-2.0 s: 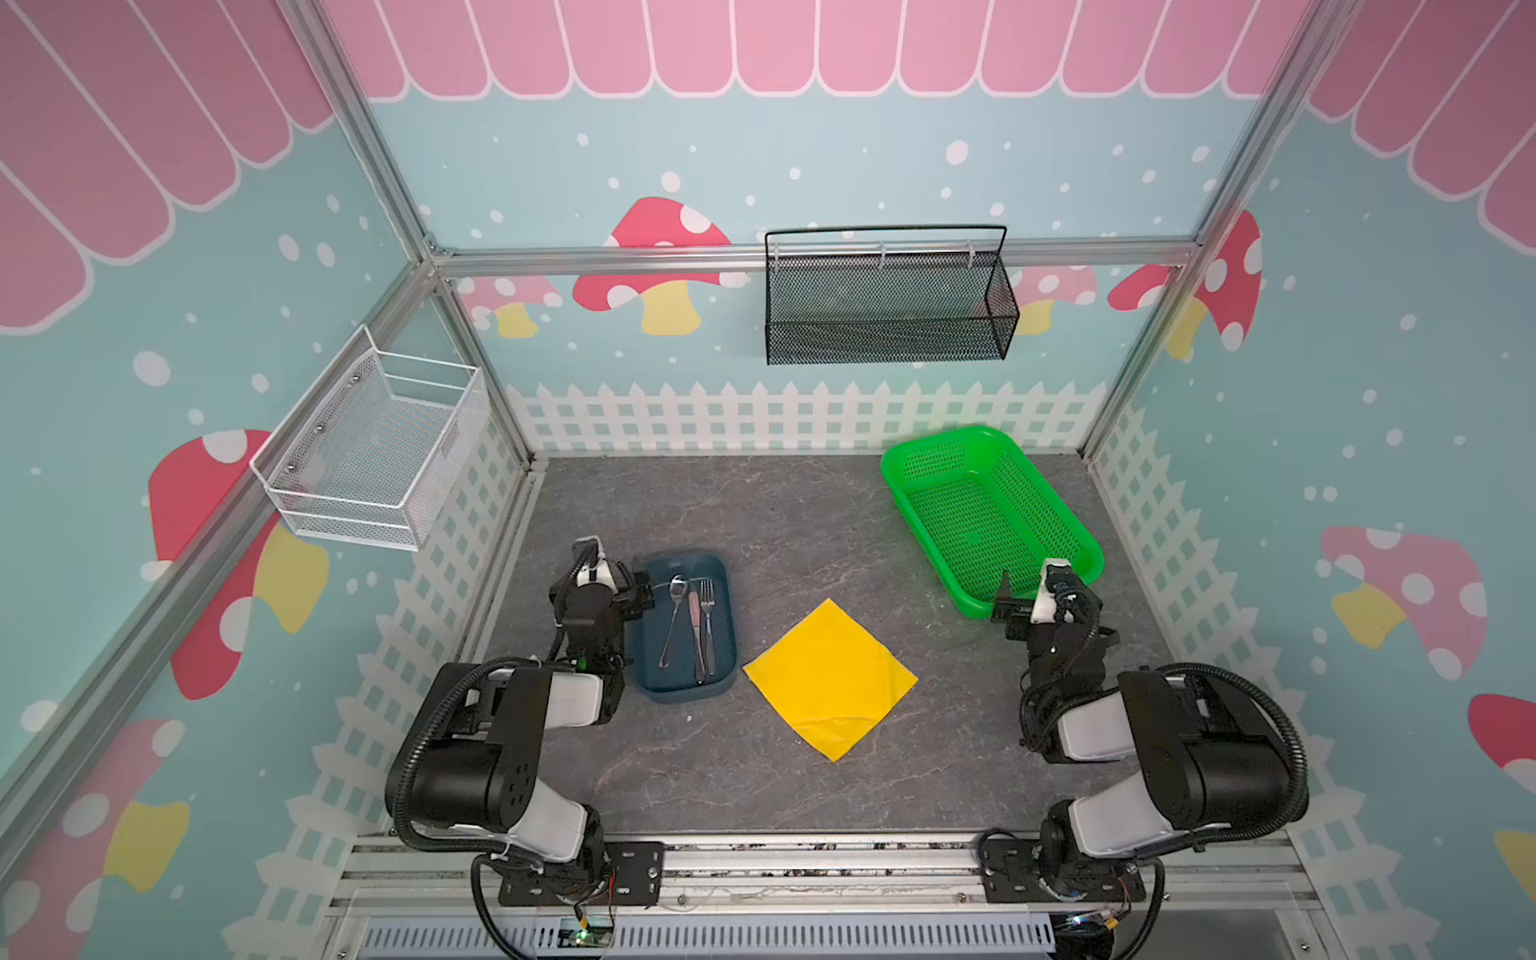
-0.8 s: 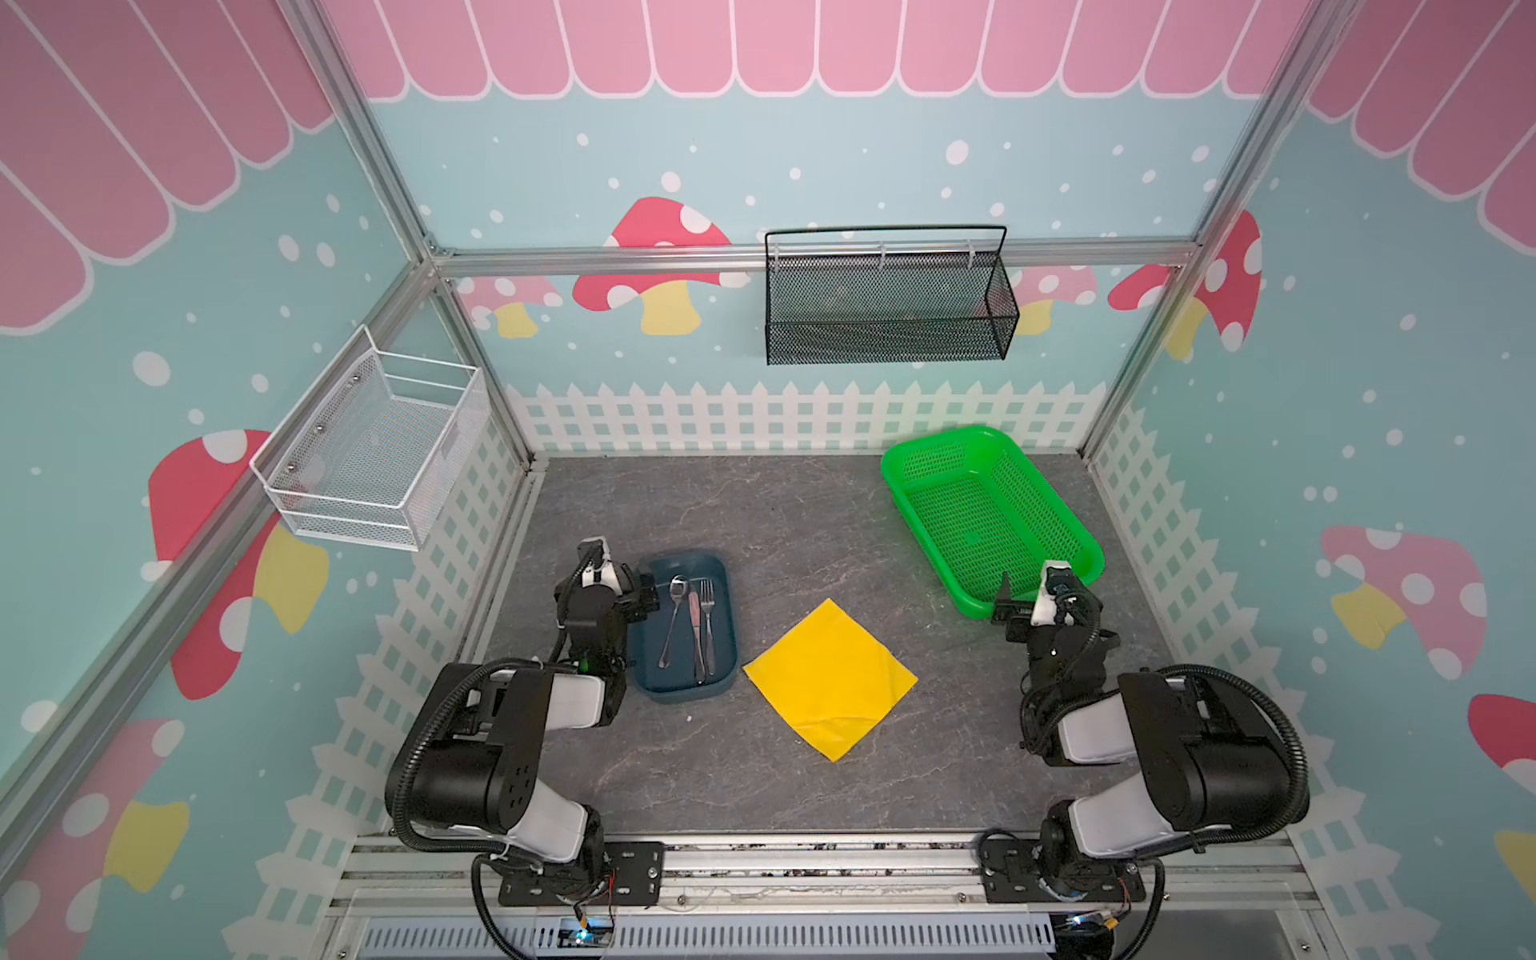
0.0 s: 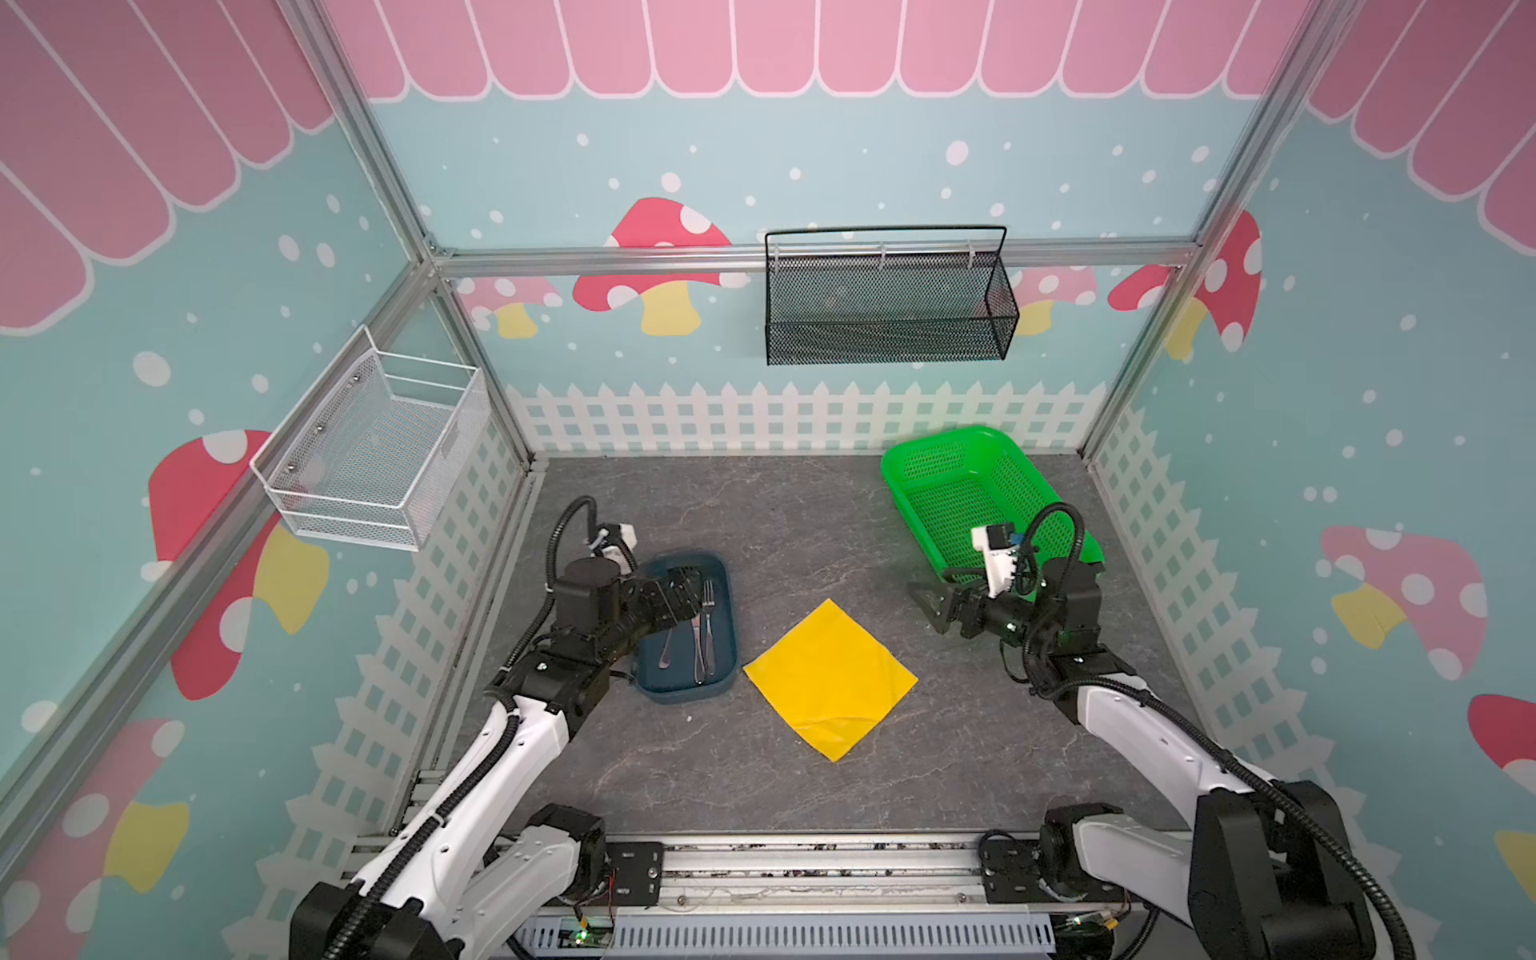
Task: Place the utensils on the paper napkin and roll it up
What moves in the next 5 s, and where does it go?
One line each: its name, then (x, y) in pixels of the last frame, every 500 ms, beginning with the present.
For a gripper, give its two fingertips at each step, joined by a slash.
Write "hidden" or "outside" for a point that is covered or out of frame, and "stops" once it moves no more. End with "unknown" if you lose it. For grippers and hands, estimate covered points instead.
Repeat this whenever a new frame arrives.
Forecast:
robot's left gripper: (653, 584)/(700, 570) (690, 634)/(741, 626) (680, 635)/(732, 626) (666, 624)/(701, 614) (674, 636)/(704, 630) (693, 618)/(711, 616) (705, 626)/(719, 624) (702, 627)/(715, 625) (710, 623)/(711, 623) (707, 613)/(707, 613) (705, 606)/(705, 606)
robot's right gripper: (910, 585)/(941, 576) (842, 658)/(860, 655) (851, 660)/(866, 659) (857, 644)/(869, 644) (854, 662)/(866, 662) (850, 651)/(864, 649) (849, 645)/(864, 643) (851, 646)/(866, 644) (854, 646)/(869, 644) (862, 620)/(878, 618) (875, 607)/(892, 606)

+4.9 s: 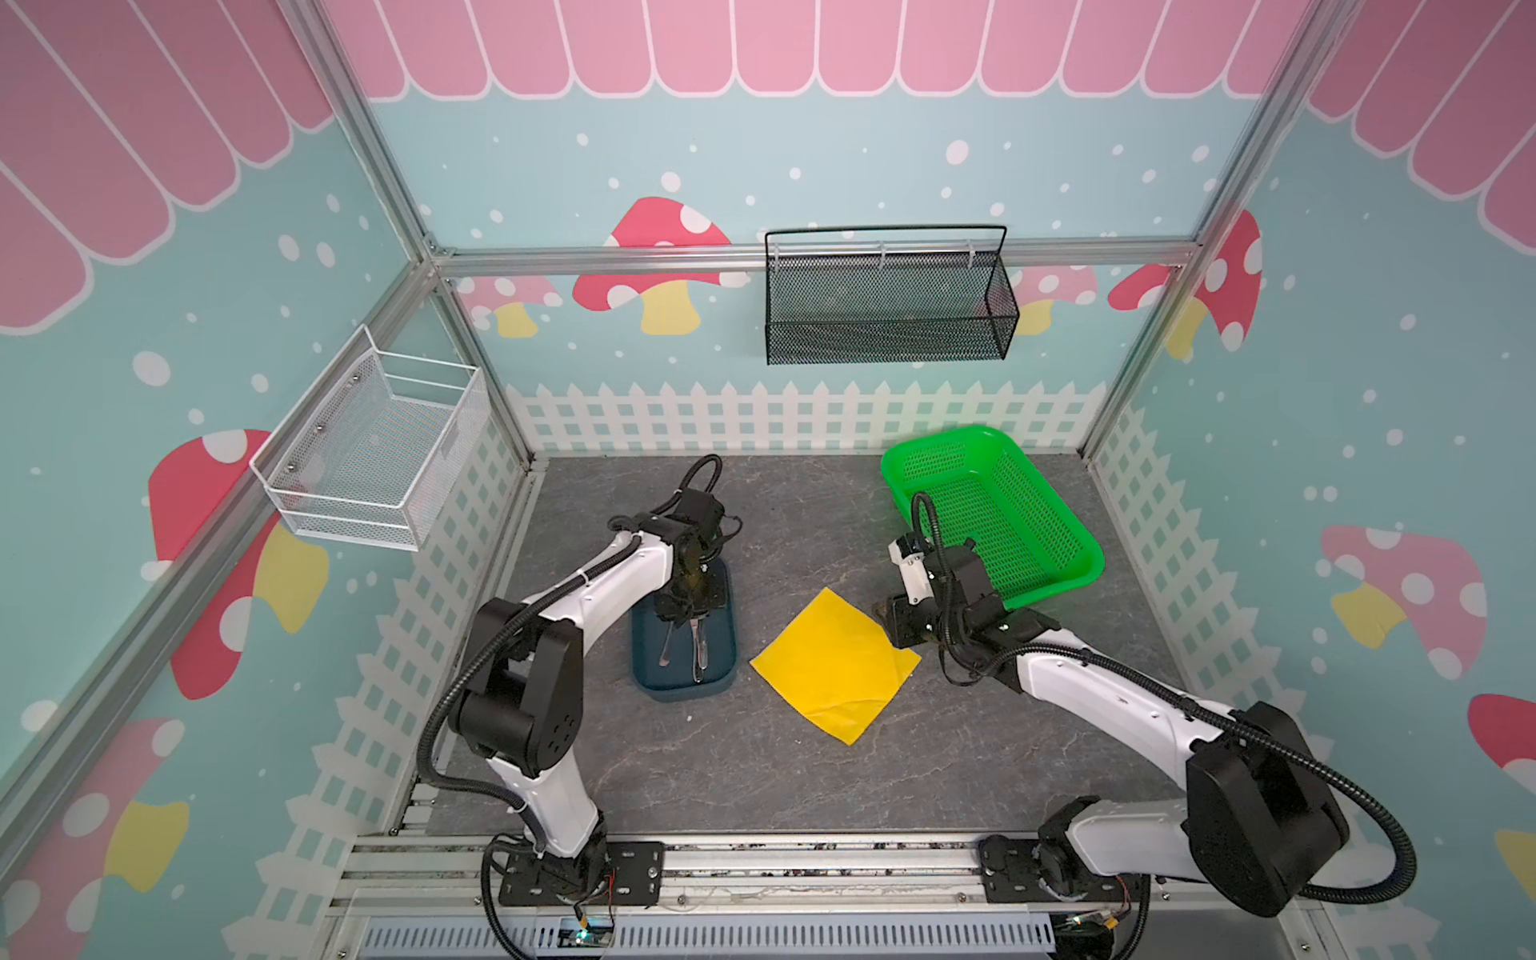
silver fork: (703, 619) (768, 624) (840, 651) stops
robot's left gripper: (703, 613)/(703, 613) (776, 601)/(776, 601) (849, 648)/(849, 648) (848, 650)/(848, 650) (851, 643)/(851, 643) (849, 640)/(851, 640) (844, 640)/(854, 638) (758, 582)/(774, 578) (677, 615)/(699, 609) (690, 638)/(705, 635) (702, 636)/(708, 635)
robot's right gripper: (872, 609)/(889, 607) (886, 607)/(904, 608) (910, 610)/(929, 614) (910, 612)/(929, 615) (907, 614)/(927, 617) (905, 615)/(926, 618) (905, 615)/(926, 617) (880, 607)/(902, 605) (830, 609)/(850, 603) stops

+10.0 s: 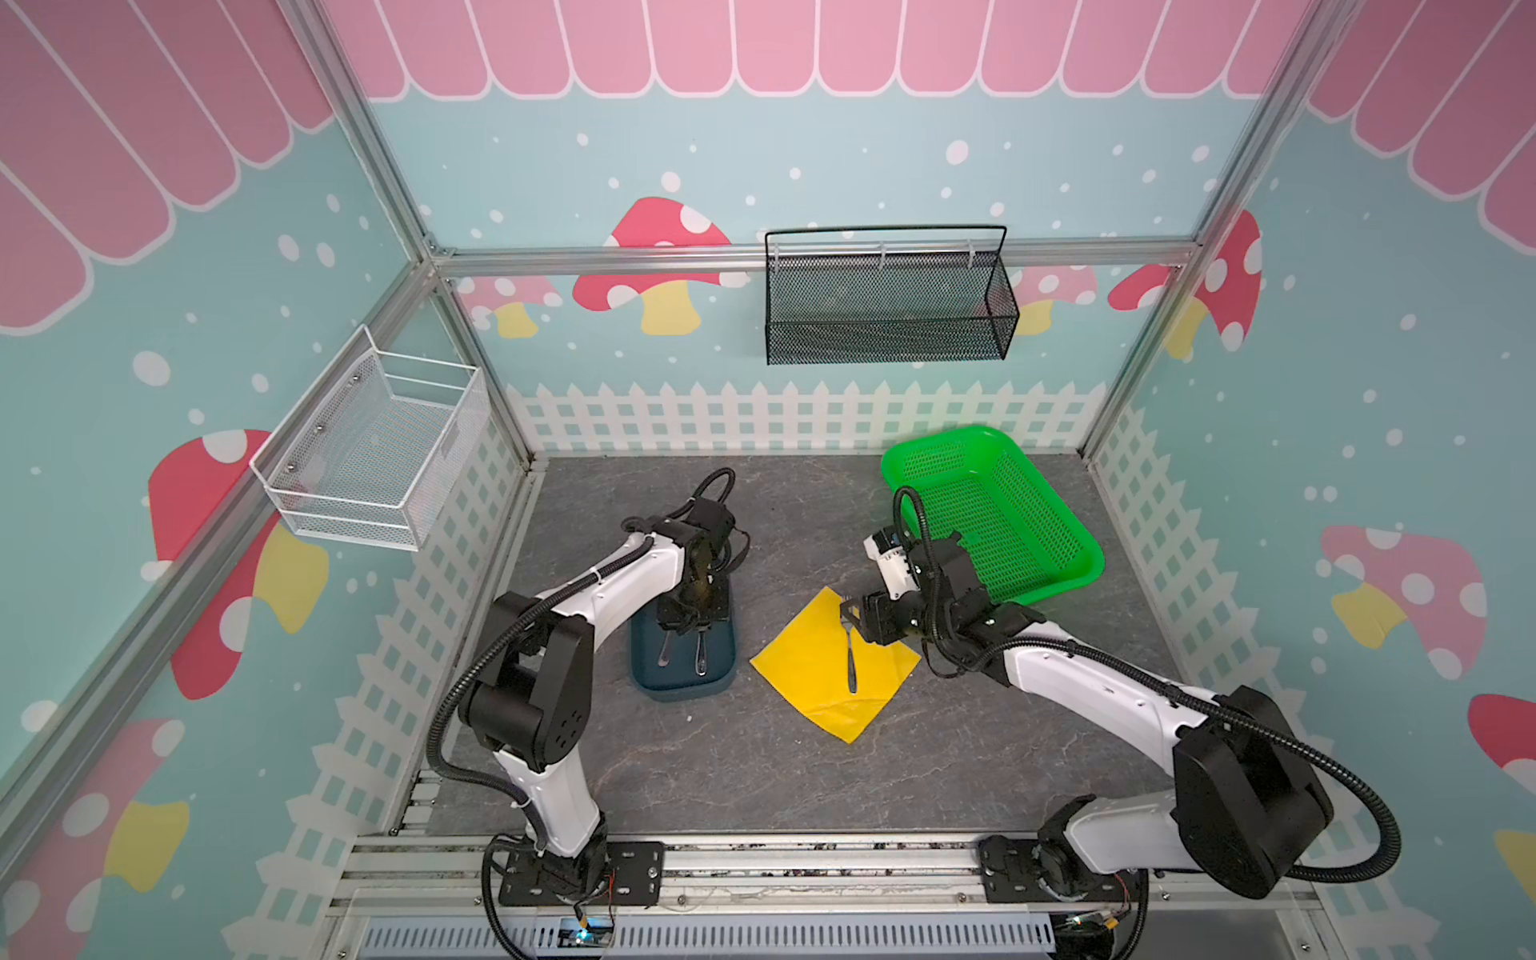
silver knife: (701, 629) (709, 619) (781, 626) (822, 640) (832, 645) stops
robot's left gripper: (702, 626)/(702, 626) (705, 619)/(706, 619) (777, 618)/(779, 618) (828, 648)/(829, 648) (833, 646)/(835, 646) (832, 650)/(837, 650) (833, 650)/(841, 649) (817, 631)/(829, 630) (723, 604)/(737, 600) (659, 620)/(678, 614) (665, 613)/(684, 610)
robot's right gripper: (841, 606)/(868, 600) (844, 604)/(872, 598) (861, 600)/(892, 596) (881, 605)/(914, 604) (884, 605)/(917, 605) (885, 605)/(919, 604) (871, 620)/(903, 618) (868, 616)/(898, 615) (842, 607)/(865, 601) (800, 609)/(822, 601) (783, 624)/(805, 614)

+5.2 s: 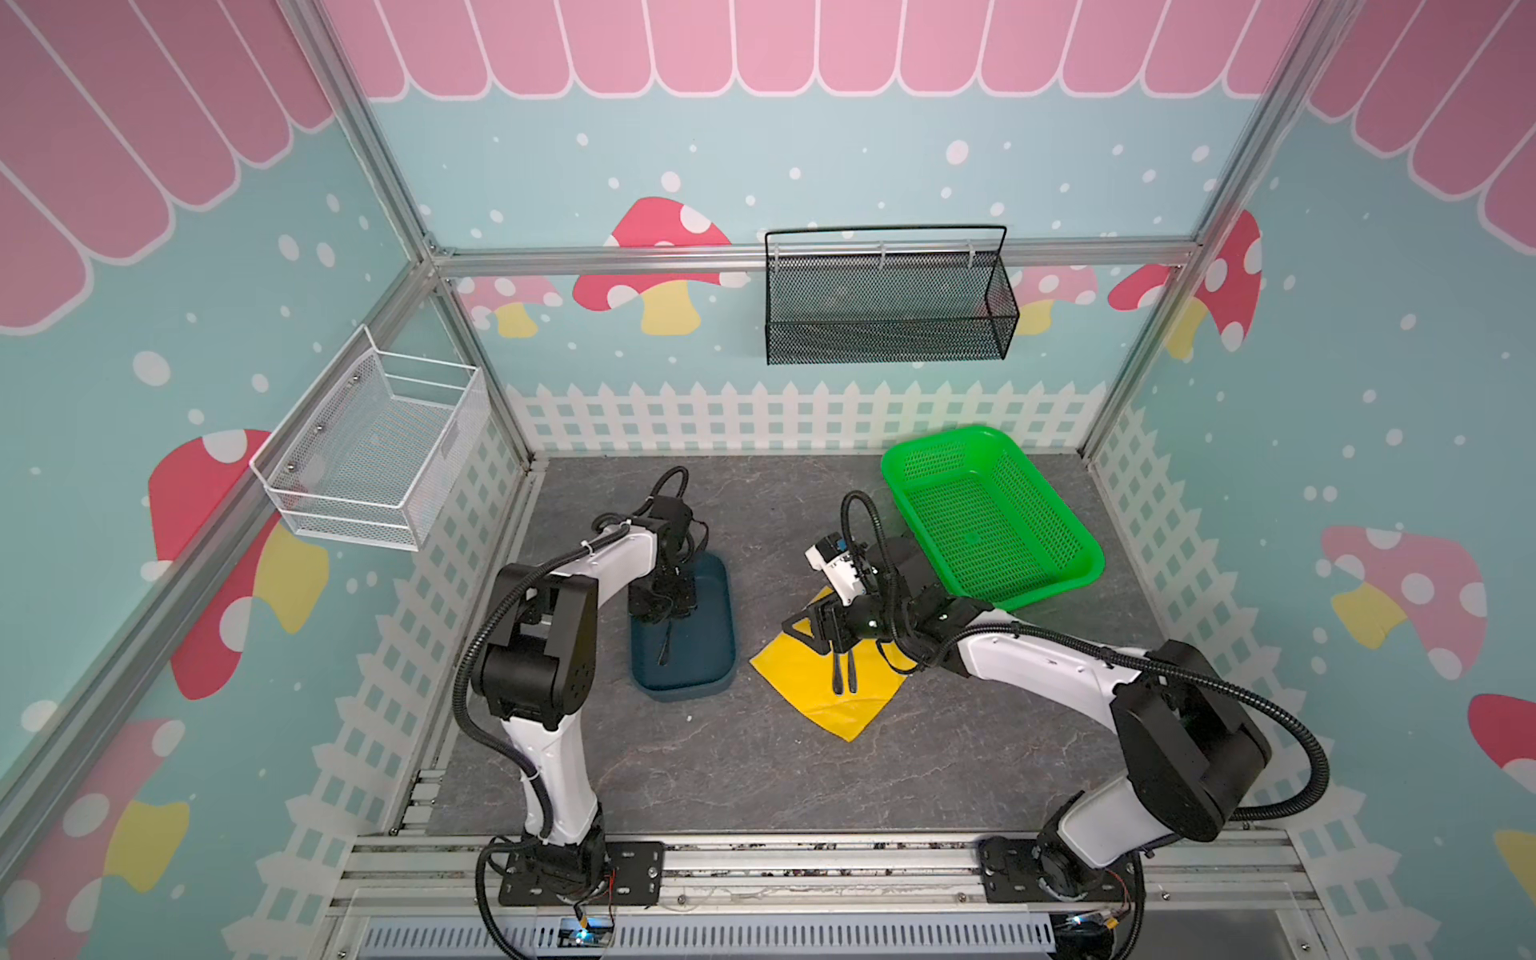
silver spoon: (667, 622) (671, 625) (687, 638) (689, 638) (692, 643) (696, 656) (700, 665) (704, 666) (707, 667) (738, 648) (794, 655)
dark teal tray: (684, 624) (686, 628) (694, 644) stops
robot's left gripper: (663, 619)/(679, 617) (671, 619)/(677, 618) (688, 632)/(692, 632) (685, 633)/(693, 632) (691, 632)/(693, 632) (697, 646)/(700, 646) (699, 653)/(707, 651) (701, 650)/(703, 649) (706, 650)/(708, 649) (737, 624)/(741, 624) (807, 638)/(810, 638)
robot's right gripper: (785, 624)/(807, 614) (786, 621)/(809, 612) (789, 622)/(813, 613) (792, 623)/(817, 614) (794, 622)/(820, 614) (798, 615)/(825, 606) (800, 617)/(827, 608) (805, 613)/(834, 605) (817, 608)/(847, 599) (829, 600)/(861, 594) (861, 601)/(894, 602)

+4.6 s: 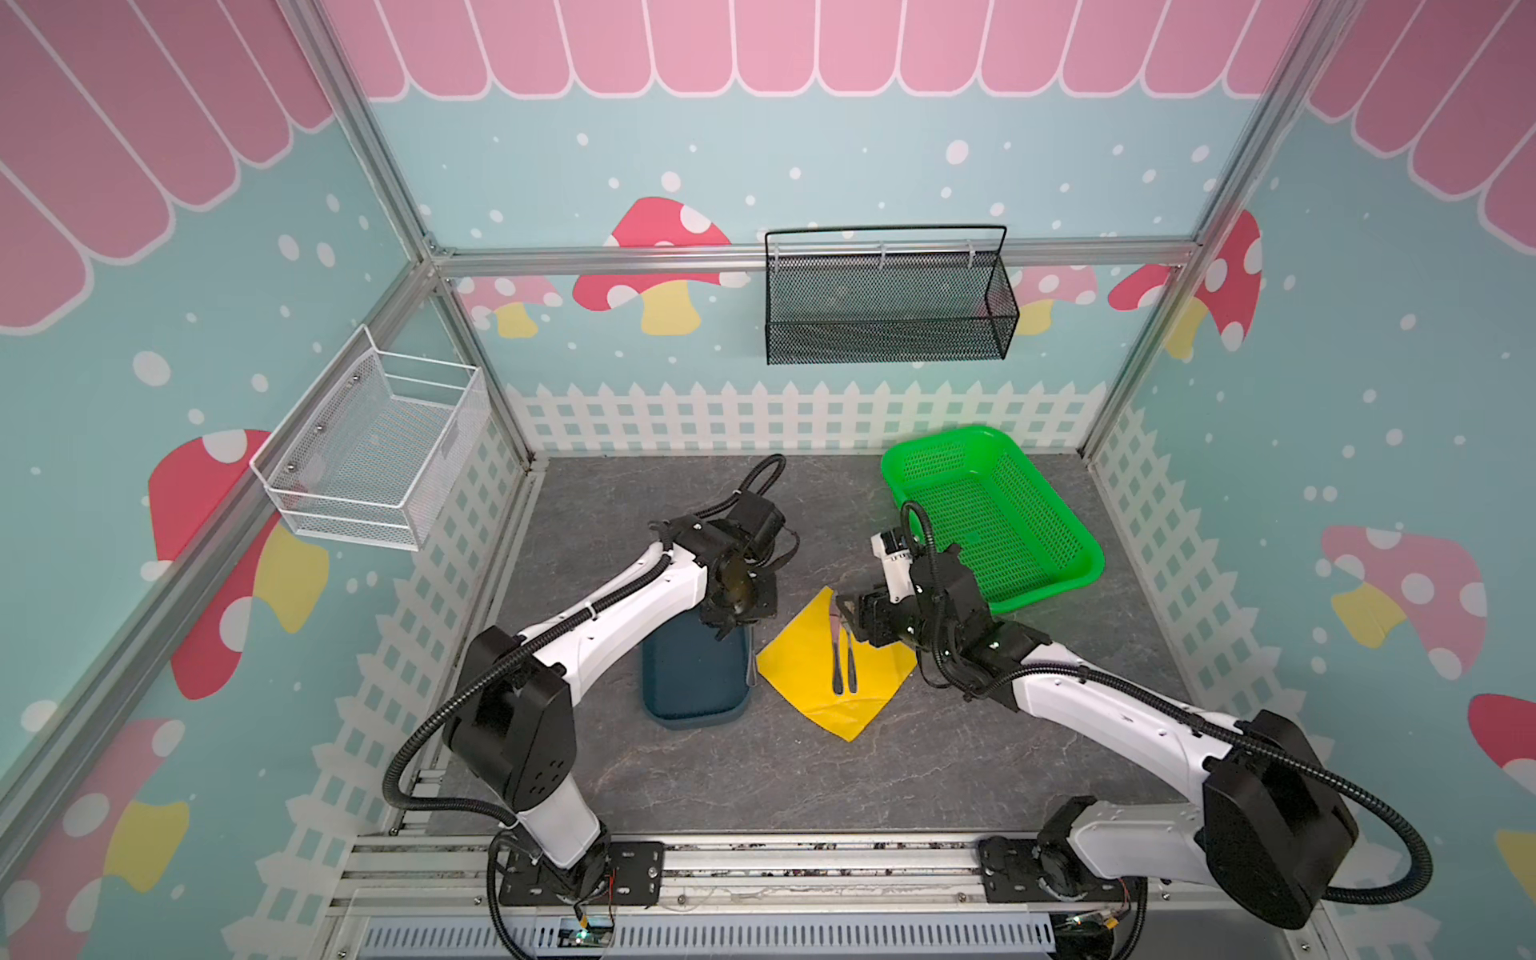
silver spoon: (746, 643) (806, 658) (815, 650) stops
dark teal tray: (696, 653) (696, 653) (696, 653) (696, 653) (696, 653) (696, 653) (695, 652) (676, 650) (650, 650) stops
robot's left gripper: (751, 617)/(755, 617) (810, 644)/(813, 644) (823, 633)/(826, 633) (818, 635)/(823, 635) (818, 632)/(822, 631) (817, 631)/(823, 630) (793, 633)/(805, 632) (754, 663)/(764, 661) (716, 663)/(727, 660) (731, 642)/(744, 639) (734, 641)/(749, 638)
robot's right gripper: (837, 598)/(870, 594) (864, 604)/(897, 605) (866, 605)/(899, 606) (867, 604)/(900, 605) (869, 602)/(903, 603) (873, 610)/(906, 611) (860, 633)/(888, 632) (859, 695)/(880, 698) (851, 728)/(872, 735) (841, 737)/(861, 745) (826, 696)/(846, 700)

